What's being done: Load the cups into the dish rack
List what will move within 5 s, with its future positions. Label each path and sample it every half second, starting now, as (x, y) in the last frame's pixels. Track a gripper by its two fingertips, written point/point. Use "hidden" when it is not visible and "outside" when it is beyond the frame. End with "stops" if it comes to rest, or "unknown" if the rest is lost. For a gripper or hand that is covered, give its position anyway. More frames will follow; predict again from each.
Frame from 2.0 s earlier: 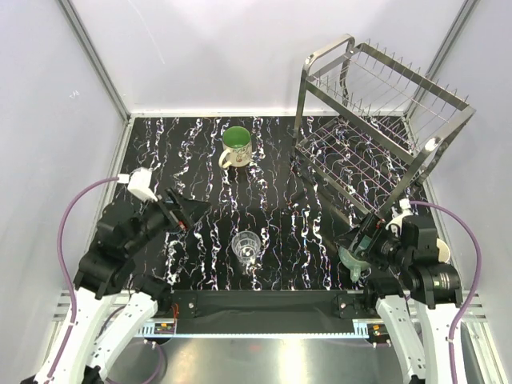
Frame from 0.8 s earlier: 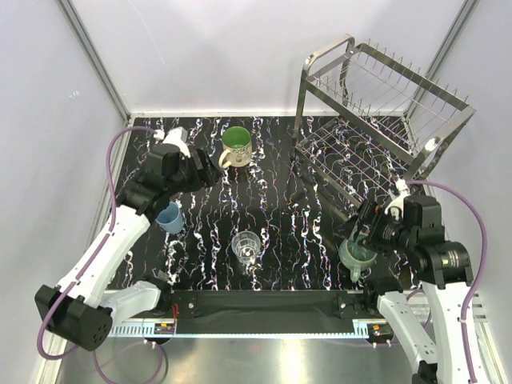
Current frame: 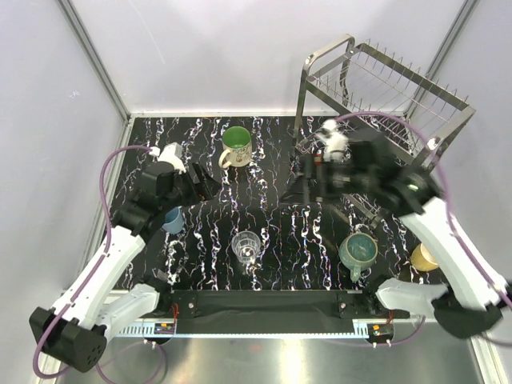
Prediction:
clear glass tumbler: (246, 247) (246, 247) (246, 247) (247, 247) (248, 245) (250, 241) (249, 202) (237, 201) (238, 198) (237, 197) (237, 190)
robot's left gripper: (199, 191)/(220, 185) (180, 201)/(201, 196) (188, 221)/(206, 215) (214, 242)/(231, 240) (228, 243)/(238, 242) (240, 243)/(240, 243) (239, 196)/(239, 196) (228, 192)/(228, 192) (230, 188)/(230, 188) (230, 189)/(230, 189) (200, 186)/(210, 197)
robot's right gripper: (281, 200)/(302, 198) (250, 234)/(278, 226) (250, 234)/(278, 228) (273, 224)/(303, 219) (283, 233)/(313, 229) (278, 233)/(307, 229) (267, 214)/(290, 214) (245, 194)/(262, 202) (241, 186)/(255, 196) (240, 188)/(251, 196) (236, 180)/(254, 184)

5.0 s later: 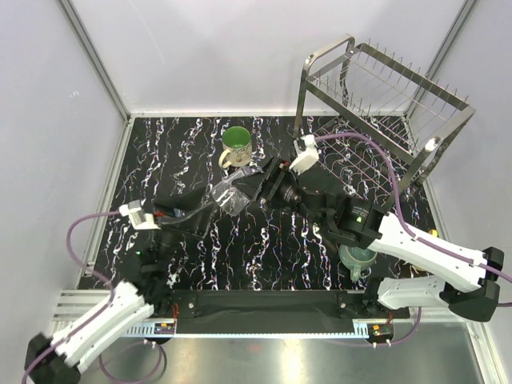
clear glass tumbler: (235, 190) (254, 189) hidden (324, 145) hidden hidden hidden (322, 148) stops
robot's left gripper: (204, 186)/(213, 200) (186, 197)/(204, 187) (186, 203)/(203, 195) (189, 208)/(206, 200) (189, 212)/(207, 204) (187, 214)/(205, 206) (186, 215)/(204, 206) (185, 214)/(204, 206) (185, 216)/(205, 207) (173, 213)/(199, 204) (161, 207)/(185, 201)
robot's right gripper: (235, 182)/(252, 186) (256, 180)/(278, 178) (297, 153)/(316, 159) (318, 140)/(336, 148) (317, 134)/(335, 142) (318, 142)/(334, 150) (317, 143)/(333, 150) (314, 143)/(336, 151) (305, 147)/(329, 151) (284, 185)/(312, 182) (287, 231)/(312, 233)

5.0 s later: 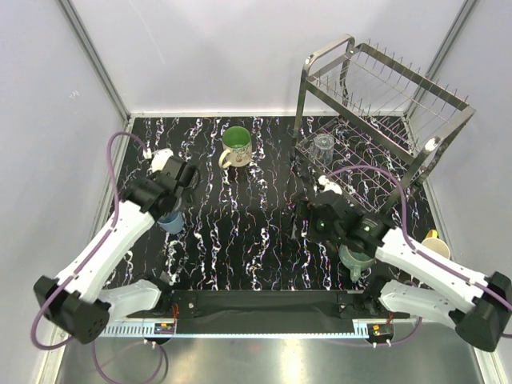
light blue cup: (169, 218) (169, 218) (167, 219) (182, 205) (215, 176) (220, 182) (220, 182) (228, 182) (231, 182) (235, 181) (266, 177)
robot's left gripper: (161, 207)/(185, 201) (164, 214)/(184, 209) (176, 212)/(178, 212) (192, 197)/(192, 197) (210, 178)/(210, 178) (205, 189)/(205, 189) (205, 189)/(205, 189) (216, 187)/(216, 187) (218, 189)/(218, 189) (232, 193)/(223, 195) (223, 206)/(220, 213)
robot's right gripper: (287, 231)/(312, 233) (292, 234)/(316, 237) (290, 236)/(315, 239) (284, 226)/(308, 228) (270, 205)/(282, 204) (248, 188)/(258, 189) (239, 186)/(249, 182) (228, 180)/(240, 177) (229, 177)/(239, 174) (234, 173)/(244, 171) (262, 169)/(280, 168)

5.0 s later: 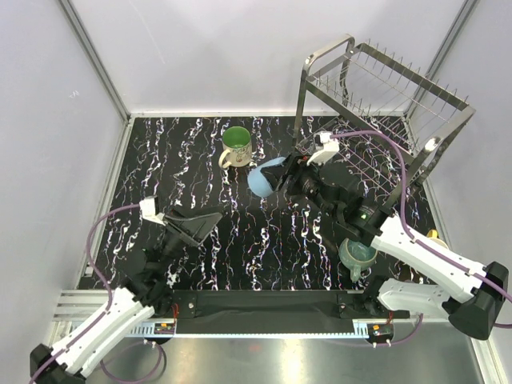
light blue cup: (269, 177) hidden hidden hidden hidden hidden hidden hidden hidden (348, 175) (348, 175)
robot's left gripper: (222, 206)/(220, 212) (214, 214)/(225, 215) (215, 214)/(228, 216) (212, 213)/(226, 217) (212, 214)/(227, 217) (212, 214)/(226, 217) (211, 216)/(226, 218) (211, 216)/(226, 219) (211, 216)/(226, 218) (211, 220)/(226, 221) (209, 222)/(226, 219)
robot's right gripper: (264, 169)/(283, 168) (306, 175)/(329, 180) (332, 168)/(352, 177) (340, 157)/(359, 167) (344, 155)/(361, 165) (343, 158)/(360, 169) (345, 161)/(361, 172) (345, 161)/(361, 172) (343, 165)/(365, 177) (336, 169)/(361, 179) (324, 186)/(352, 191)

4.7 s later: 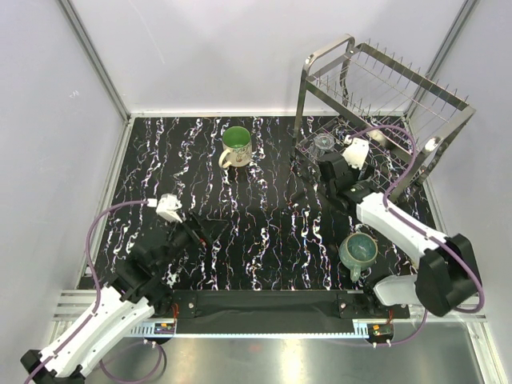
cream floral mug with green interior: (236, 147) (236, 147) (236, 147) (236, 147) (236, 147) (239, 146) (243, 144) (248, 142) (256, 148) (265, 158) (274, 166)
robot's left gripper: (210, 222)/(226, 221) (207, 219)/(224, 216) (212, 205)/(233, 202) (232, 142)/(254, 149) (236, 135)/(251, 143) (240, 144)/(249, 149) (247, 149)/(248, 150) (249, 136)/(250, 136) (261, 148)/(261, 148) (255, 153)/(254, 153) (262, 157)/(261, 156)
robot's right gripper: (331, 173)/(358, 181) (313, 199)/(340, 201) (286, 239)/(308, 235) (288, 256)/(309, 253) (299, 258)/(320, 256) (298, 254)/(321, 252) (299, 250)/(322, 250) (295, 242)/(318, 241) (275, 225)/(290, 219) (260, 213)/(270, 206) (265, 197)/(272, 193)

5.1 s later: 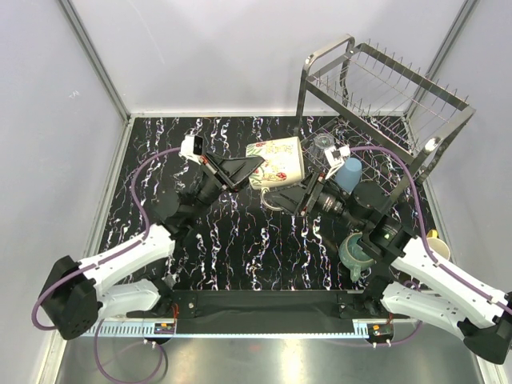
light blue cup: (348, 175) (348, 175) (348, 175) (348, 175) hidden hidden (352, 167) (354, 164) (356, 163) (355, 162) (346, 157)
cream floral mug with green interior: (275, 166) (284, 173) (312, 185) (339, 183) (352, 177) (360, 175) (368, 173) (373, 172) (377, 172) (379, 171) (377, 161)
robot's left gripper: (263, 157)/(262, 157) (268, 166)/(261, 164) (233, 186)/(241, 183) (220, 198)/(236, 197) (218, 203)/(234, 203) (217, 205)/(234, 205) (218, 207)/(234, 207) (219, 208)/(235, 209) stops
robot's right gripper: (266, 193)/(273, 191) (276, 191)/(278, 191) (314, 207)/(318, 208) (334, 207)/(338, 208) (344, 200)/(349, 201) (352, 195)/(356, 197) (358, 197)/(362, 198) (364, 194)/(368, 196) (364, 192)/(368, 194) (371, 192)/(374, 194) (367, 176)/(371, 179)

